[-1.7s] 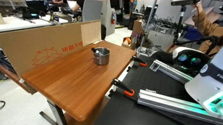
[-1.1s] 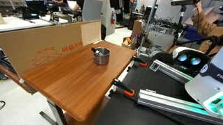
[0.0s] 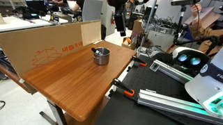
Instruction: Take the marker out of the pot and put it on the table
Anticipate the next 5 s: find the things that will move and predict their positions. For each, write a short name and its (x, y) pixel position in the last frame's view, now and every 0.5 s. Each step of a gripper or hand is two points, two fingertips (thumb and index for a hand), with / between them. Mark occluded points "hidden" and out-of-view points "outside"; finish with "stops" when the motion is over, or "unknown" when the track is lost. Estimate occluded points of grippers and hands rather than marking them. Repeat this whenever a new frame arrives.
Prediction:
operator's hand: (197, 6)/(193, 5) (195, 7)/(191, 7) (195, 10)/(192, 9) (195, 13)/(192, 11) (193, 17)/(190, 14) (191, 19)/(187, 17) (190, 21)/(186, 19) (190, 22)/(185, 21) (188, 24)/(184, 22) (189, 23)/(184, 21) (191, 19)/(187, 17)
gripper: (124, 22)/(123, 35) (113, 23)/(116, 35) (107, 27)/(113, 37) (98, 36)/(105, 46) (95, 41)/(102, 51) (93, 42)/(99, 50) (94, 43)/(100, 50) (94, 44)/(99, 50) (93, 46)/(96, 51) (93, 49)/(94, 51) (93, 49)/(93, 51)

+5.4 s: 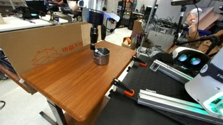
black and white marker: (100, 54) (97, 50) (95, 46) (92, 46) (87, 54) (84, 61) (83, 67) (82, 72) (80, 74) (81, 74) (82, 73)
operator's hand: (193, 15)/(189, 14) (191, 13)/(188, 12) (190, 11)/(187, 10) (188, 11)/(185, 11) (185, 17)/(180, 17) (182, 23)/(177, 23) (182, 29)/(175, 28) (181, 34)/(174, 33) (181, 35)/(174, 35) (181, 36)/(174, 35) (181, 34)/(175, 33)
gripper: (92, 48)/(92, 49) (91, 42)/(91, 43) (88, 32)/(86, 33) (84, 34)/(82, 34) (80, 42)/(77, 42) (75, 52)/(73, 52) (75, 59)/(72, 60) (75, 64)/(72, 65) (73, 67)/(70, 68) (77, 67)/(67, 70) (78, 64)/(63, 70)

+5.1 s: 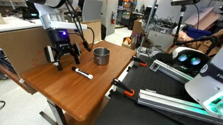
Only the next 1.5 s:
operator's hand: (182, 33)/(175, 33) (181, 32)/(175, 31) (181, 30)/(175, 29) (181, 29)/(175, 28)
gripper: (78, 64)/(63, 70) (75, 60)/(58, 66) (72, 51)/(55, 57) (75, 48)/(59, 55)

